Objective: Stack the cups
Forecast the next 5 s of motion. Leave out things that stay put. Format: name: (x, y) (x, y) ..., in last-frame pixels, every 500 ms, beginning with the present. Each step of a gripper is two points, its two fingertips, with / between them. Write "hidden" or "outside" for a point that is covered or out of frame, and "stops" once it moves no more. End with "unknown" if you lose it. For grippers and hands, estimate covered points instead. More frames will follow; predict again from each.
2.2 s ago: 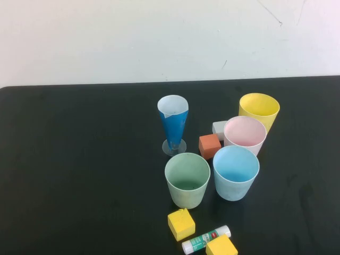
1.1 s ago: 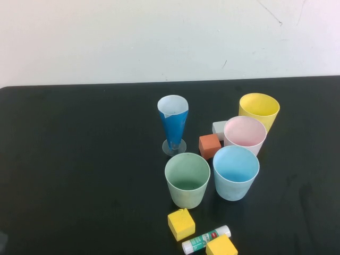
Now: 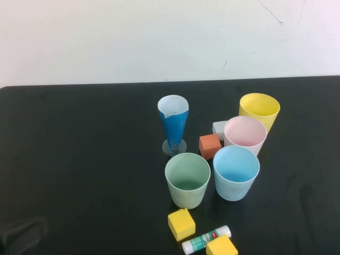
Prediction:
green cup: (188, 180) (188, 180) (188, 180) (188, 177) (190, 171) (191, 164) (205, 155) (232, 147) (232, 158) (232, 169) (232, 169)
left gripper: outside (71, 188)/(67, 196) (141, 172)/(125, 176) (190, 168)/(161, 169) (197, 163)/(168, 166) (204, 158)/(174, 163) (220, 151)/(191, 156) (244, 140)/(217, 145) (237, 126)/(220, 132) (229, 113)/(223, 118) outside

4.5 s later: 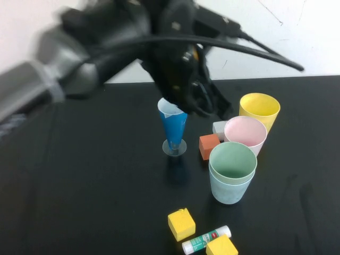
yellow cup: (258, 116) (258, 116) (258, 116) (258, 116) (258, 116) (258, 116) (258, 116) (258, 116) (261, 117) (269, 88) (270, 88)
left gripper: (229, 113)/(223, 118) outside outside outside (81, 223)/(78, 234) (67, 193)/(61, 203) (68, 220)/(63, 228) (74, 226)/(68, 234) (75, 225)/(69, 234) (77, 221)/(71, 230) (79, 217)/(73, 227)
right gripper: outside outside outside outside (327, 123)/(322, 113) (293, 103)/(286, 95) (267, 93)/(259, 87) (271, 106)/(266, 99) (264, 119)/(254, 107) (273, 86)/(270, 68) (273, 86)/(273, 65)

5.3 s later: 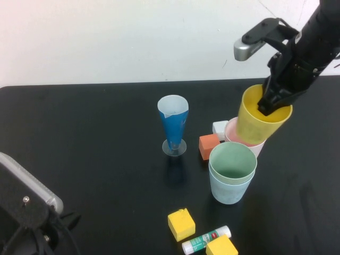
yellow cup: (263, 114) (254, 114) (247, 135) (253, 127) (259, 118) (258, 120) (245, 139) (232, 157) (234, 158) stops
pink cup: (244, 140) (244, 140) (246, 141) (250, 133) (255, 125) (253, 128) (242, 145) (231, 163) stops
left gripper: (81, 215)/(74, 226) (80, 218)/(73, 228) (78, 220)/(72, 230) (78, 227)/(72, 236) (78, 233)/(72, 242) (77, 237)/(72, 245) (77, 236)/(72, 245) (76, 235)/(71, 244) (40, 232)/(41, 243) (13, 226)/(15, 238) (9, 224)/(11, 236)
right gripper: (264, 114)/(262, 96) (255, 114)/(254, 97) (252, 125)/(249, 116) (256, 125)/(251, 110) (260, 126)/(253, 104) (258, 127)/(251, 105) (250, 130)/(243, 115) (241, 133)/(235, 124) (249, 104)/(243, 94) (241, 146)/(238, 135) outside

